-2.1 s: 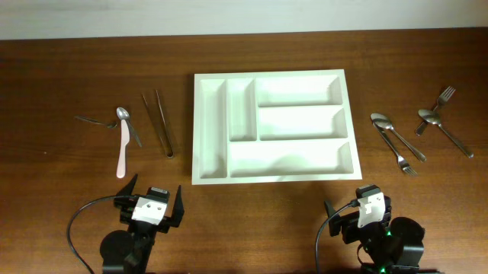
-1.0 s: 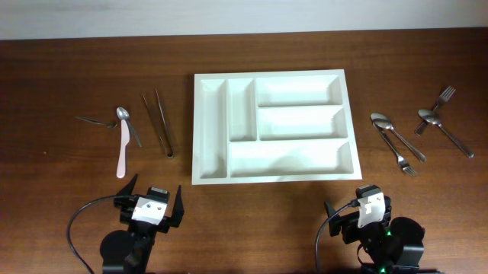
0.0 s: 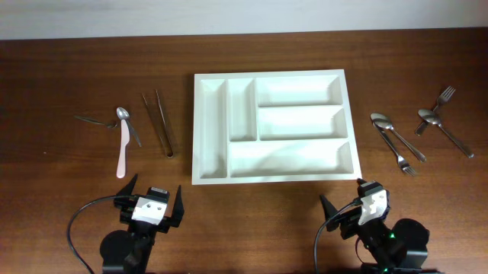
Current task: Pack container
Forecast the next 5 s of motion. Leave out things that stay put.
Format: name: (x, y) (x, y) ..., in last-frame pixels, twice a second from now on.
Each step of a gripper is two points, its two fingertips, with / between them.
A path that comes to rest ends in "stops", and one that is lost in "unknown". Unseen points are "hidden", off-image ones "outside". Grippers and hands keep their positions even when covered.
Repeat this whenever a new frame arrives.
robot's left gripper: (138, 177)/(178, 187) (136, 175)/(177, 184) (119, 174)/(162, 172) (128, 180)/(168, 177) (136, 208)/(173, 204) (137, 215)/(174, 210) stops
robot's right gripper: (321, 194)/(355, 180) (326, 179)/(355, 163) (335, 146)/(370, 142) (342, 119)/(376, 124) (393, 112)/(430, 124) (393, 122)/(430, 132) (388, 130)/(423, 140) (387, 133)/(421, 143) (392, 134)/(426, 145) (385, 135)/(415, 145) (372, 146)/(402, 158)

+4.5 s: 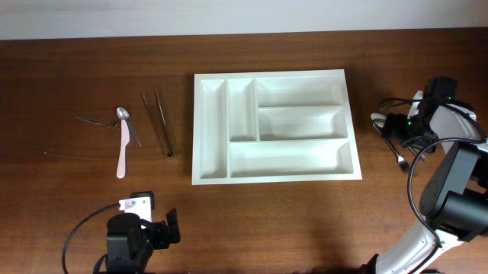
metal fork: (395, 150) (395, 150) (395, 150) (395, 150) (395, 150) (394, 150) (391, 147) (389, 146) (388, 145) (385, 146) (394, 128)
large metal spoon: (396, 135) (396, 135) (396, 135) (396, 135) (396, 135) (396, 135) (396, 135) (396, 135) (396, 135) (396, 135) (401, 122)
robot's right gripper: (385, 135)/(415, 145) (372, 146)/(402, 158) (378, 143)/(408, 153) (378, 147)/(411, 153) (378, 146)/(408, 148) (380, 151)/(403, 152) (390, 150)/(391, 150) (388, 146)/(388, 146) (385, 146)/(385, 146) (385, 147)/(385, 147) (394, 128)/(394, 128)

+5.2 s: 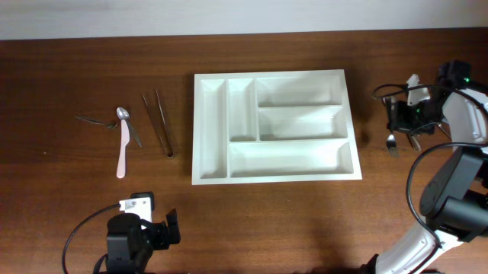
metal fork: (390, 127) (355, 120) (327, 109) (314, 106) (306, 119) (301, 126) (298, 130) stops
robot's right gripper: (388, 126)/(389, 126) (353, 119)/(353, 119) (325, 105)/(326, 105) (309, 106)/(310, 105) (304, 119)/(304, 119) (301, 127)/(301, 124) (296, 135)/(305, 112) (325, 76)/(351, 61) (401, 80)/(433, 82) (388, 110)/(416, 114) (389, 113)/(414, 116)

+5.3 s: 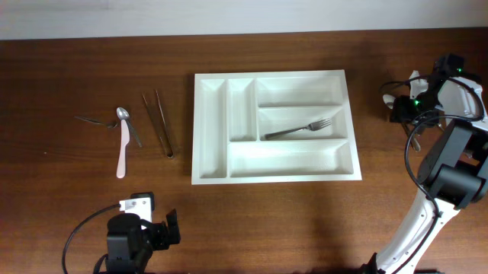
large metal spoon: (401, 121) (400, 121) (404, 121) (406, 120) (406, 120) (406, 120) (406, 120) (402, 121) (397, 123) (400, 116) (406, 102)
robot's right gripper: (391, 120)/(410, 123) (400, 123)/(400, 123) (393, 120)/(407, 122) (390, 119)/(408, 122) (390, 111)/(410, 113) (392, 103)/(420, 104) (387, 114)/(413, 115) (394, 116)/(400, 116) (396, 115)/(397, 115) (403, 104)/(403, 104) (401, 101)/(401, 101)

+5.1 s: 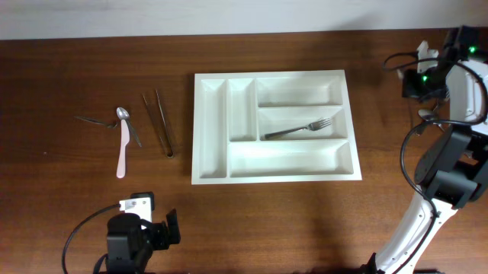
large metal spoon: (408, 98) (377, 86) (333, 83) (303, 75) (299, 86) (294, 103) stops
robot's right gripper: (404, 93)/(404, 93) (375, 80)/(375, 80) (318, 83)/(318, 83) (295, 71)/(295, 71) (290, 85)/(290, 85) (286, 90)/(290, 77) (318, 56)/(343, 35) (413, 73)/(451, 78) (446, 96)/(473, 116) (453, 105)/(472, 137) (452, 110)/(455, 144)

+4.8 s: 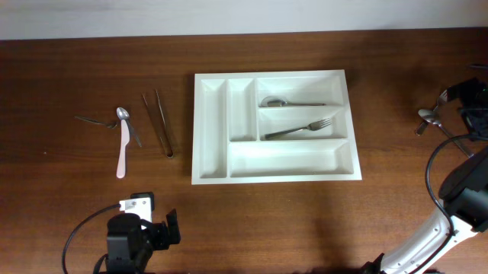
large metal spoon: (445, 132) (445, 132) (445, 132) (445, 132) (444, 133) (437, 132) (420, 110) (403, 88) (381, 70) (339, 68) (313, 67)
robot's right gripper: (450, 101)/(465, 134) (452, 108)/(444, 136) (450, 117)/(442, 141) (453, 124)/(445, 147) (452, 131)/(447, 145) (447, 140)/(447, 141) (448, 134)/(448, 135) (454, 82)/(454, 83) (372, 58)/(372, 59) (329, 64)/(329, 64) (323, 63)/(323, 63)

